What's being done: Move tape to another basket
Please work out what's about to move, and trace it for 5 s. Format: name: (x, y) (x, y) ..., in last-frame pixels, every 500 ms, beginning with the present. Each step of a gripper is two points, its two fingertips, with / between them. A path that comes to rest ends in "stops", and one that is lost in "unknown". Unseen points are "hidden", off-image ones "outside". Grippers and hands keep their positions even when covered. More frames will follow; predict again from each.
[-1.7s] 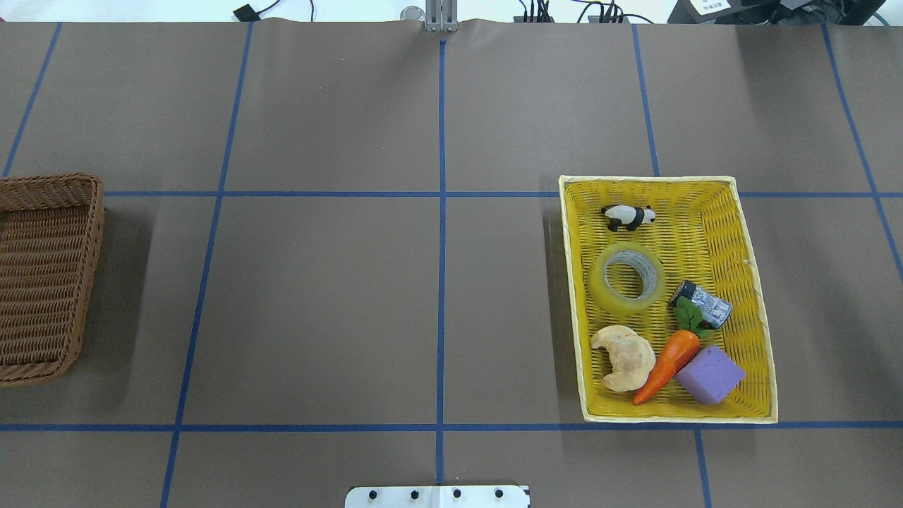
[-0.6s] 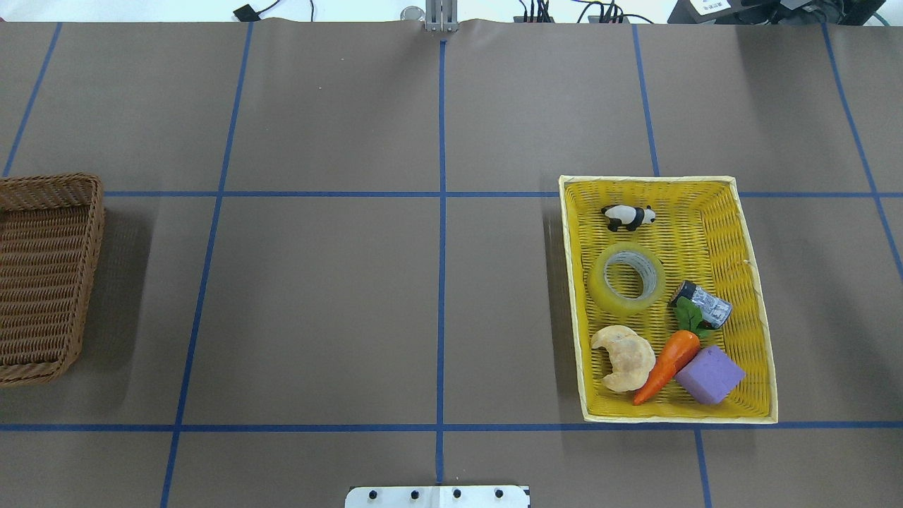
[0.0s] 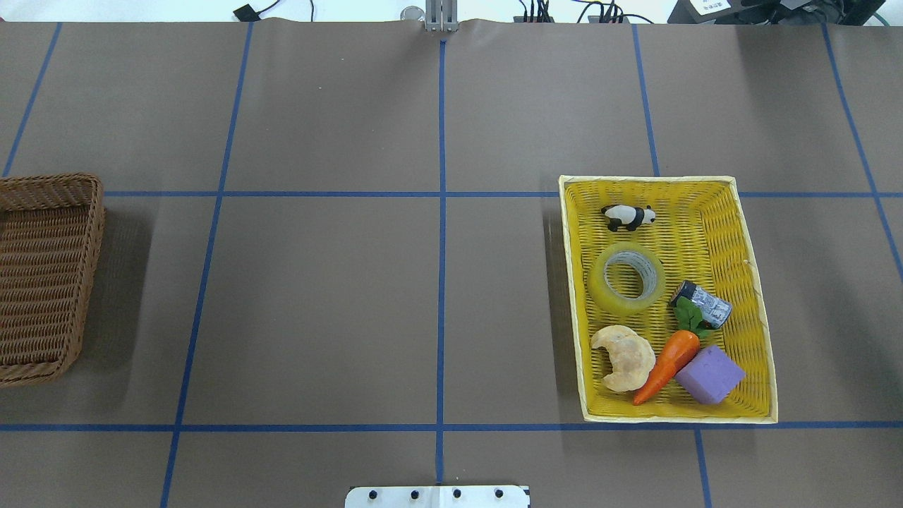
yellow tape roll: (626, 278) (626, 278) (626, 278) (626, 278) (626, 278) (626, 278) (623, 278) (623, 265) (614, 245) (595, 226) (575, 208)
robot's left gripper: outside outside outside outside outside outside outside outside outside outside (31, 157)/(80, 146)
robot's right gripper: outside (884, 196)/outside (794, 205)/(833, 182) (672, 241)/(711, 214) (639, 260)/(669, 235) (626, 268)/(659, 241) (634, 264)/(650, 253) (646, 250)/(655, 245) (662, 215)/(672, 214) (632, 199)/(642, 201) (608, 208)/(618, 212)

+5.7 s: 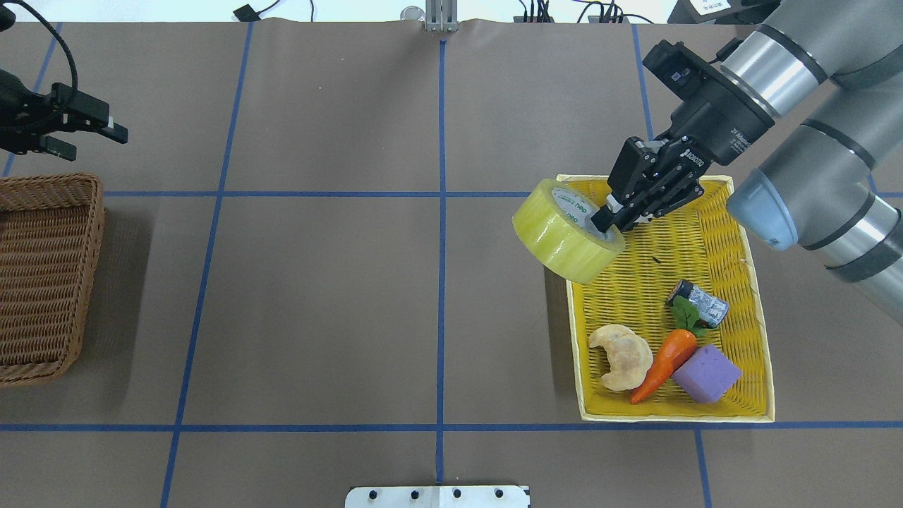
yellow tape roll: (569, 231) (502, 217) (451, 226) (404, 228) (396, 216) (378, 216) (381, 225) (375, 239) (371, 246) stops
robot's left gripper: (73, 155)/(121, 139) (83, 151)/(131, 135) (101, 150)/(148, 129) (197, 186)/(232, 150) (256, 189)/(270, 133) (316, 213)/(313, 147) (339, 241)/(329, 171) (353, 238)/(334, 167) (357, 235)/(339, 167) (367, 237)/(354, 183) (371, 220)/(367, 203)
robot's right gripper: (600, 227)/(610, 231) (530, 213)/(541, 215) (474, 235)/(485, 239) (435, 240)/(444, 247) (419, 234)/(424, 244) (402, 241)/(405, 253) (407, 249)/(409, 262) (401, 264)/(403, 276) (395, 272)/(397, 284) (395, 273)/(397, 285) (397, 263)/(401, 289)

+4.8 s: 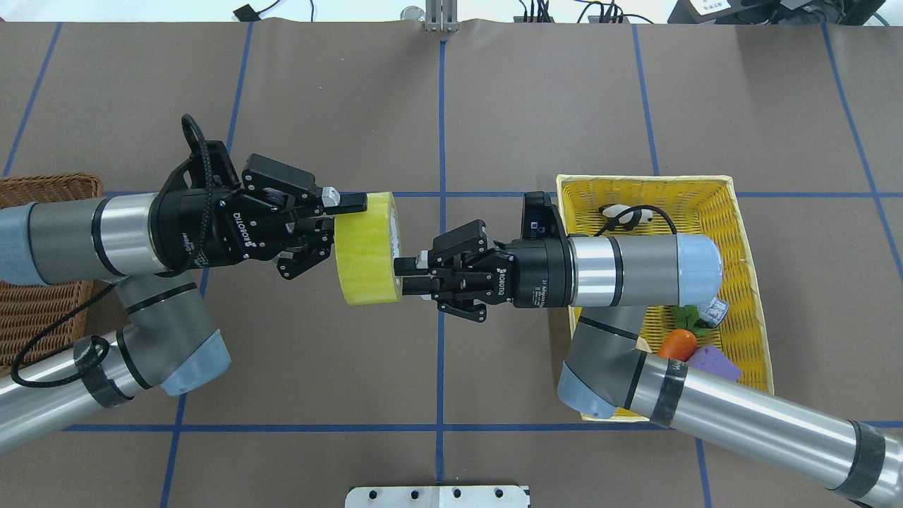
yellow tape roll: (367, 248) (364, 248) (300, 203) (187, 134) (100, 128) (29, 152) (6, 181) (0, 212) (4, 238) (11, 245) (18, 250)
robot's left gripper: (371, 221)/(367, 202) (368, 220)/(364, 204) (308, 187)/(304, 172) (186, 109)/(183, 96) (89, 103)/(95, 98) (27, 146)/(38, 145) outside/(11, 186) outside/(12, 220) (7, 235)/(20, 234) (24, 244)/(37, 243) (41, 253)/(54, 253)
robot's right gripper: (395, 269)/(398, 286) (410, 249)/(416, 300) (461, 216)/(465, 263) (540, 179)/(556, 203) (672, 135)/(696, 147) (777, 148)/(809, 144) (852, 156)/(888, 145) (872, 173)/outside outside outside outside

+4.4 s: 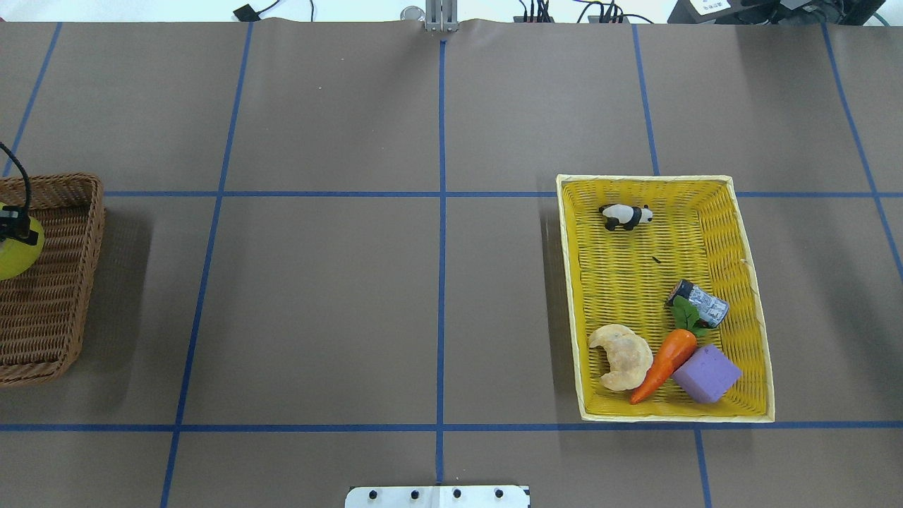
yellow tape roll: (10, 244) (17, 249) (24, 254) (31, 259) stops
robot's left gripper: (20, 242)/(33, 241) (40, 252)/(52, 252) (48, 259)/(60, 259) (50, 263)/(64, 263) (39, 261)/(66, 262) (15, 233)/(41, 232) outside outside outside outside outside

